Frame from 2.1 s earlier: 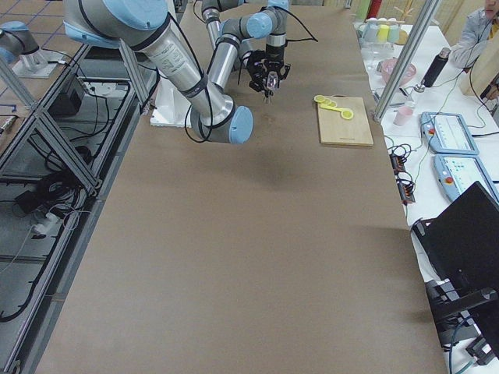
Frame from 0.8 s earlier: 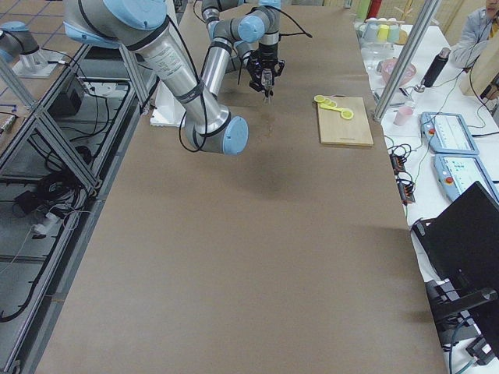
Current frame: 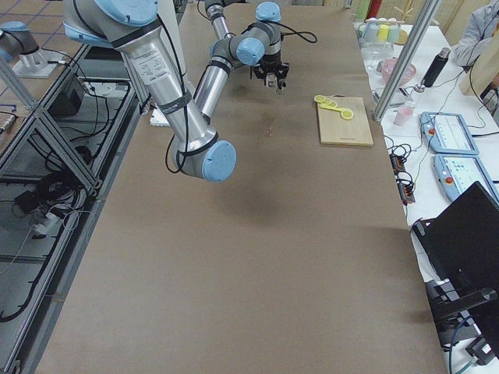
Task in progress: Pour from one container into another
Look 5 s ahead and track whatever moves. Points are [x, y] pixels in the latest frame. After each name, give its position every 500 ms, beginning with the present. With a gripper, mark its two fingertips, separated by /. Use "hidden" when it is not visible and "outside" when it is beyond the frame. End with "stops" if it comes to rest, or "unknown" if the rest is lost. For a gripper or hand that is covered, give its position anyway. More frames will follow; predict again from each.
steel jigger: [280, 83] [302, 66] [309, 55] [314, 45] [318, 38] [322, 31] [326, 25] [320, 28] [312, 33] [306, 39] [302, 46]
robot's left gripper: [285, 86]/[282, 88] [307, 68]/[304, 71] [319, 56]/[316, 59] [320, 46]/[317, 49] [324, 38]/[322, 41] [331, 28]/[330, 30] [330, 24]/[331, 26] [324, 27]/[325, 29] [315, 31]/[317, 33] [307, 42]/[309, 44] [303, 49]/[304, 51]
robot's right gripper: [266, 85]/[277, 85] [272, 86]/[283, 85] [282, 92]/[293, 93] [292, 113]/[302, 115] [295, 139]/[306, 141] [293, 152]/[303, 155] [286, 159]/[296, 161] [283, 161]/[293, 163] [282, 162]/[292, 164] [284, 163]/[295, 164] [282, 162]/[300, 164]

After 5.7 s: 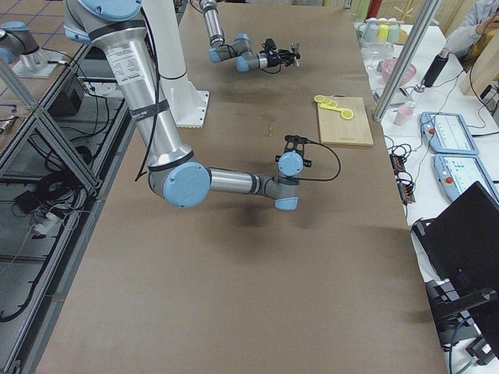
steel jigger: [296, 55] [295, 55] [293, 56] [291, 59] [289, 62] [288, 65] [287, 67] [287, 68] stops
robot's left gripper: [299, 54]/[300, 56] [298, 54]/[299, 56] [298, 54]/[299, 56] [294, 59]/[295, 61] [291, 62]/[292, 64] [291, 65]/[292, 67] [291, 67]/[292, 69] [291, 68]/[292, 70] [290, 68]/[291, 71] stops
robot's right gripper: [285, 158]/[304, 162] [285, 154]/[304, 159] [293, 147]/[313, 154] [303, 147]/[322, 157] [318, 163]/[335, 177] [342, 188]/[355, 209] [345, 226]/[355, 252] [307, 244]/[308, 272] [269, 247]/[266, 275] [258, 251]/[253, 279] [258, 250]/[254, 279]

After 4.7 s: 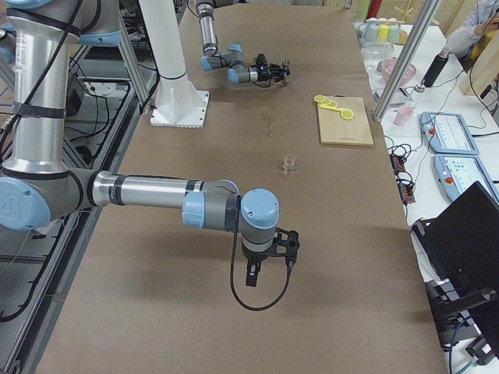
robot's left gripper: [289, 70]/[290, 73] [288, 71]/[289, 73] [288, 70]/[289, 74] [287, 69]/[290, 74] [284, 65]/[288, 75] [280, 60]/[284, 69] [276, 47]/[279, 56] [280, 38]/[282, 48] [302, 27]/[300, 40] [319, 24]/[311, 37] [311, 23]/[305, 31]

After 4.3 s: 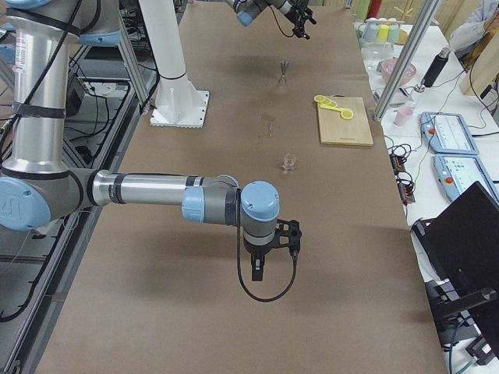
robot's left gripper: [315, 25]/[309, 38] [316, 25]/[308, 35] [304, 16]/[301, 22] [288, 3]/[288, 8] outside/[283, 4] outside/[276, 2] stops

